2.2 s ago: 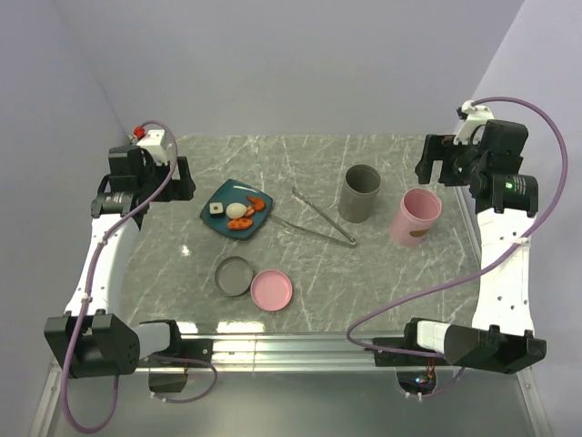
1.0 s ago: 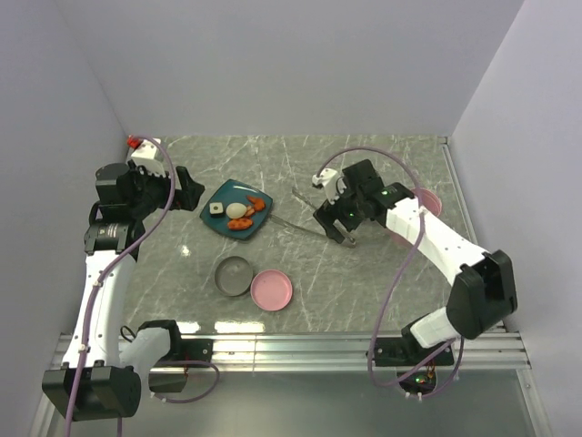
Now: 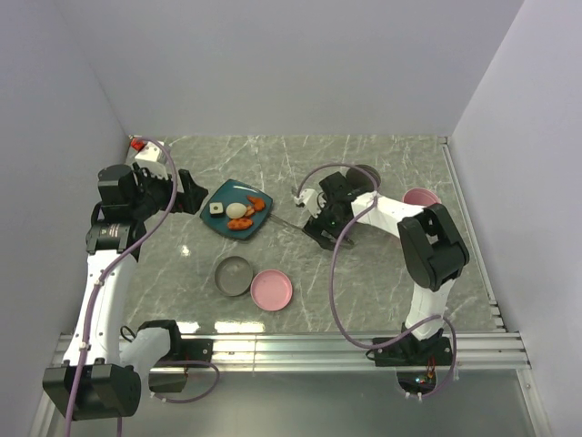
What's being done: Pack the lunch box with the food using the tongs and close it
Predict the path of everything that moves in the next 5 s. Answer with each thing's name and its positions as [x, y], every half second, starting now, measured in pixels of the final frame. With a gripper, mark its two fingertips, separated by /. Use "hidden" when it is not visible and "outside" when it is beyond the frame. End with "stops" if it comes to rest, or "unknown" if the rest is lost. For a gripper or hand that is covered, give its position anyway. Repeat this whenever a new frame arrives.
metal tongs: [316, 221] [315, 221] [315, 219] [315, 218] [313, 216] [314, 203] [290, 191] [265, 198] [256, 203] [257, 205] [259, 208]
robot's left gripper: [177, 184]/[207, 190] [179, 187]/[208, 193] [180, 189]/[209, 194] [181, 190]/[209, 195] [182, 190]/[210, 195] [184, 191]/[212, 196] [176, 191]/[201, 190] [171, 193]/[195, 187] stops
robot's right gripper: [323, 246]/[335, 225] [320, 240]/[332, 220] [314, 233]/[327, 215] [312, 233]/[324, 217] [311, 229]/[324, 215] [313, 217]/[327, 201] [286, 201]/[298, 185] [261, 214]/[272, 198] [261, 214]/[270, 200] [263, 219]/[272, 206] [263, 219]/[271, 208]

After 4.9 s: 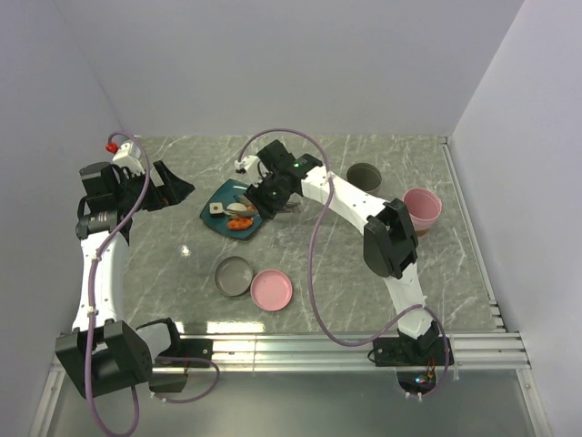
metal tongs: [259, 207] [259, 210] [288, 193] [361, 176] [429, 206] [451, 222] [434, 207] [363, 185] [291, 189] [258, 195] [252, 200]
white round bun: [236, 210] [235, 207] [259, 184] [328, 155] [403, 180] [426, 203] hidden hidden hidden hidden hidden
robot's right gripper: [263, 218]/[271, 206] [264, 221]/[271, 211] [276, 197]/[283, 188] [366, 184]/[376, 177] [434, 220]/[447, 218] [445, 234]/[459, 233] [451, 211]/[470, 208] [361, 193]/[373, 182] [289, 197]/[295, 183] [263, 207]/[267, 192] [257, 210]/[260, 195]

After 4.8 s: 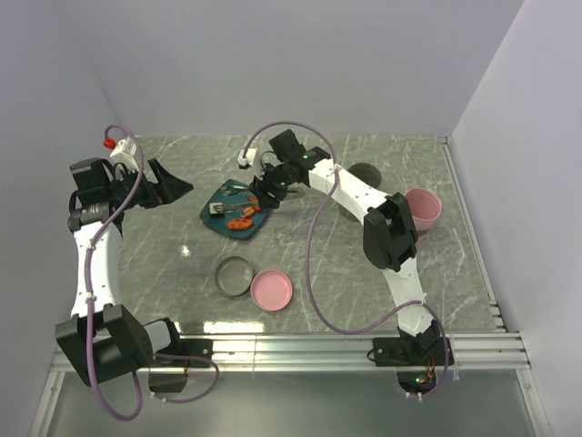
metal tongs: [253, 198] [250, 203] [249, 203] [247, 204] [251, 201] [321, 180] [397, 188] [448, 214] [452, 217] [446, 211] [416, 193]
sushi roll piece: [216, 209] [216, 209] [216, 209] [216, 208] [219, 203] [284, 170] [364, 167] [423, 189] [427, 195] hidden hidden
robot's left gripper: [171, 190]/[191, 185] [171, 192]/[191, 186] [171, 192]/[191, 186] [170, 191]/[190, 186] [170, 190]/[190, 185] [171, 191]/[192, 187] [190, 193]/[213, 195] stops
robot's right gripper: [260, 208]/[264, 193] [255, 213]/[258, 198] [254, 214]/[258, 200] [253, 213]/[256, 203] [256, 210]/[259, 201] [303, 174]/[309, 165] [404, 197]/[414, 191] [447, 223]/[459, 221] [450, 227]/[463, 225] [449, 226]/[465, 223] [409, 200]/[422, 193]

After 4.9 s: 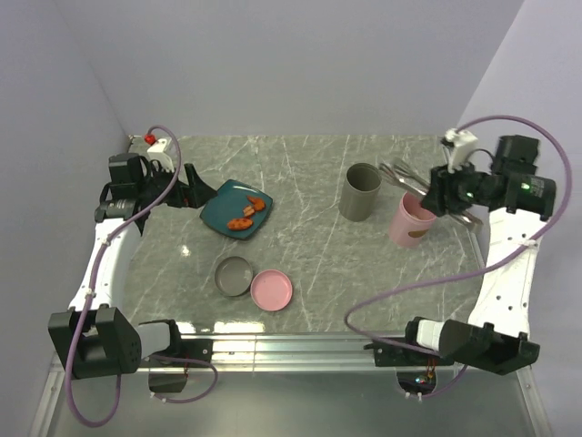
metal tongs: [426, 193] [355, 194] [304, 200] [291, 207] [293, 203] [296, 203] [293, 204] [290, 206] [286, 205] [294, 196] [333, 171]
orange shrimp: [256, 202] [256, 202] [256, 202] [256, 202] [256, 202] [256, 202] [256, 202] [252, 202] [249, 200] [253, 187] [289, 149]
robot's left gripper: [193, 189]/[216, 192] [189, 192]/[212, 194] [190, 194]/[213, 196] [187, 198]/[211, 203] [187, 199]/[211, 204] [187, 201]/[212, 206] stops
robot's right gripper: [421, 203]/[435, 197] [335, 193]/[345, 186] [303, 208]/[312, 203] [290, 217]/[298, 216] [294, 210]/[302, 210] [295, 208]/[303, 209] [294, 212]/[301, 213] [289, 212]/[296, 213] [286, 213]/[291, 214] [286, 203]/[290, 205] [325, 180]/[329, 180]

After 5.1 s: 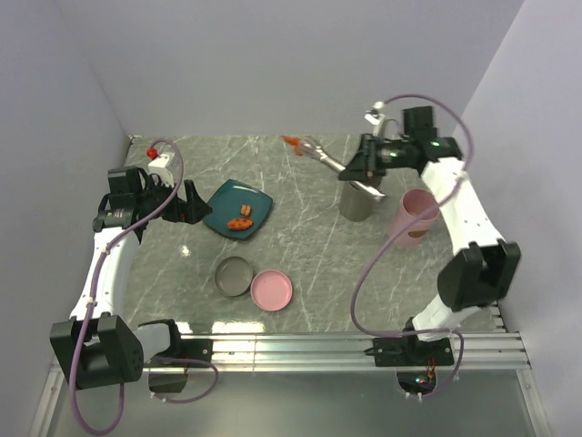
metal tongs: [338, 168] [411, 186] [415, 198] [412, 195] [414, 185] [342, 187] [289, 193] [275, 199] [270, 205] [271, 204] [267, 206]
orange shrimp: [294, 144] [372, 159] [374, 175] [369, 173] hidden hidden hidden hidden hidden hidden hidden
robot's right gripper: [339, 177]/[343, 177] [412, 199]/[417, 200] [410, 207]/[415, 207] [407, 203]/[412, 203] [409, 193]/[417, 193] [338, 189]/[344, 183] [292, 204]/[296, 196] [279, 208]/[285, 198] [275, 215]/[282, 203] [276, 213]/[283, 201] [274, 216]/[279, 206]

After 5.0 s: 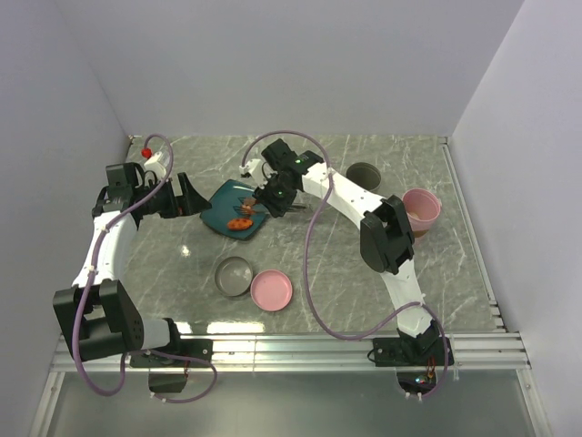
metal tongs: [266, 207] [273, 203] [269, 195] [294, 180] [352, 166] [384, 175] [397, 182] [348, 181] [299, 204] [274, 220] [269, 215]
small brown meat piece: [246, 208] [252, 205] [242, 195] [263, 177] [319, 152] [353, 161] hidden hidden hidden hidden hidden
robot's right gripper: [274, 216]/[279, 207] [278, 211]/[283, 204] [274, 203]/[278, 196] [285, 191]/[290, 185] [352, 173]/[360, 169] [392, 184]/[400, 181] [391, 190]/[404, 185] [369, 179]/[379, 171] [294, 218]/[299, 207] [280, 225]/[284, 213] [276, 223]/[280, 210]

